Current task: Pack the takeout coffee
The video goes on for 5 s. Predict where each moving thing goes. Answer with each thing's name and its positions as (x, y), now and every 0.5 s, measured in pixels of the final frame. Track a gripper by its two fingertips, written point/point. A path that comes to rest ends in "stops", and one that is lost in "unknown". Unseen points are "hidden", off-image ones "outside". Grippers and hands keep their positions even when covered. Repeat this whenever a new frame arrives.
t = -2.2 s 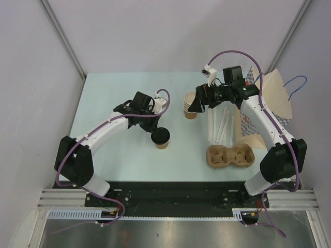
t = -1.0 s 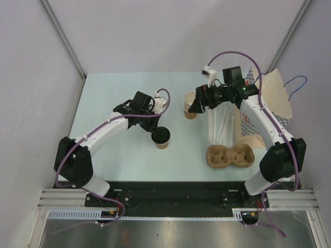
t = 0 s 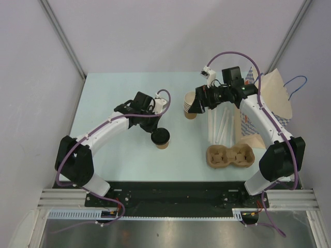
robot's left gripper: (157, 131)/(157, 131) (157, 130)/(158, 130) (157, 129)/(158, 131) (155, 123)/(160, 126) (156, 126)/(158, 126) (160, 136)/(160, 136) stops
robot's right gripper: (189, 111)/(199, 106) (189, 112)/(198, 107) (189, 112)/(198, 107) (189, 111)/(198, 106) (176, 116)/(181, 113) (159, 140)/(159, 140) (160, 140)/(160, 140) (161, 140)/(161, 140) (161, 140)/(161, 140) (161, 140)/(161, 140) (161, 131)/(161, 131)

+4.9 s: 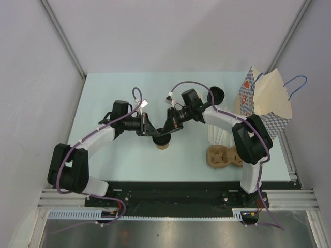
robot's right gripper: (161, 134)/(161, 134) (161, 133)/(161, 133) (162, 134)/(162, 134) (161, 134)/(161, 134) (159, 133)/(159, 133) (161, 127)/(161, 127) (164, 134)/(164, 134) (167, 145)/(167, 145) (168, 138)/(168, 138) (167, 141)/(167, 141) (167, 141)/(167, 141)

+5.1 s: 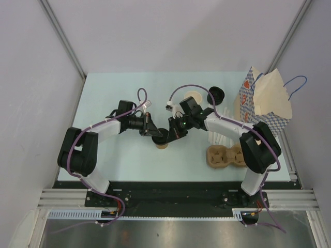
robot's left gripper: (162, 135)/(162, 135) (163, 134)/(163, 134) (160, 126)/(160, 126) (158, 132)/(158, 132) (157, 123)/(157, 123) (157, 131)/(157, 131) (155, 122)/(155, 122) (156, 131)/(156, 131) (145, 120)/(149, 120) (145, 122)/(156, 126) (154, 126)/(165, 136)
robot's right gripper: (167, 141)/(167, 141) (166, 135)/(166, 135) (163, 137)/(163, 137) (161, 135)/(161, 135) (162, 135)/(162, 135) (161, 135)/(161, 135) (161, 135)/(161, 135) (160, 135)/(160, 135) (161, 135)/(161, 135) (163, 116)/(166, 114) (177, 108)/(189, 104)

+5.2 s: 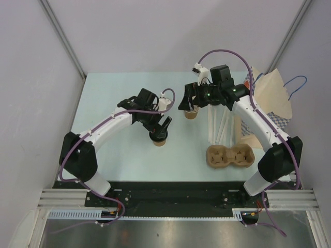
brown paper coffee cup: (159, 137) (159, 137) (159, 137) (142, 122) (124, 106) (123, 107) (124, 108) (124, 108) hidden hidden hidden
black cup lid: (158, 133) (158, 133) (158, 133) (141, 118) (122, 102) (122, 103) (123, 104) (123, 104) hidden hidden hidden
robot's left gripper: (153, 126)/(165, 136) (154, 127)/(165, 137) (155, 127)/(164, 136) (147, 124)/(156, 133) (117, 97)/(128, 102) (117, 99)/(128, 103) (117, 101)/(130, 105) (114, 86)/(129, 92) (125, 84)/(140, 97) (134, 99)/(147, 113) (133, 99)/(146, 112)
robot's right gripper: (179, 108)/(191, 104) (179, 110)/(191, 106) (180, 110)/(192, 106) (181, 109)/(193, 105) (183, 108)/(195, 104) (185, 109)/(197, 105) (187, 109)/(198, 105) (190, 112)/(201, 107) (225, 147)/(230, 138) (237, 164)/(240, 158) (235, 162)/(238, 157)

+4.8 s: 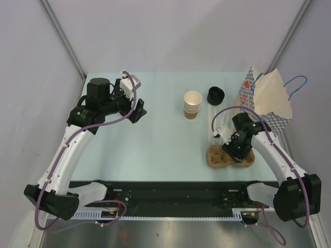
cardboard cup carrier: (230, 155) (230, 155) (230, 155) (230, 155) (231, 154) (232, 153) (227, 149) (200, 147) (155, 135) (132, 140) (120, 146)
robot's left gripper: (133, 98)/(146, 111) (133, 99)/(146, 112) (133, 99)/(147, 112) (133, 100)/(147, 113) (133, 100)/(147, 113) (133, 100)/(147, 113) (137, 102)/(150, 113) (117, 99)/(130, 102) (95, 106)/(108, 103) (93, 105)/(106, 102) (94, 110)/(107, 106)
robot's right gripper: (236, 162)/(239, 157) (235, 162)/(238, 157) (234, 164)/(238, 158) (234, 164)/(237, 160) (236, 161)/(236, 161) (237, 160)/(237, 160) (234, 154)/(234, 154) (209, 150)/(209, 150) (161, 133)/(161, 133) (138, 137)/(138, 137) (128, 147)/(128, 147)

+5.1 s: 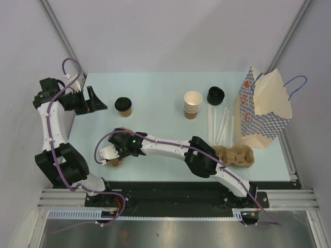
checkered paper bag: (261, 110) (261, 110) (261, 110) (261, 110) (261, 110) (261, 110) (261, 110) (263, 108) (274, 91) (256, 74) (194, 96)
robot's left gripper: (94, 110)/(106, 107) (94, 110)/(106, 107) (97, 110)/(109, 108) (111, 105)/(123, 107) (113, 105)/(124, 106) stops
robot's right gripper: (127, 147)/(127, 147) (128, 151)/(124, 138) (148, 121)/(147, 98) (253, 63)/(278, 44) (298, 75)/(321, 58) (269, 88)/(279, 70) (261, 87)/(267, 69) (266, 77)/(266, 77) (292, 61)/(292, 61) (279, 29)/(279, 29) (214, 45)/(214, 45)

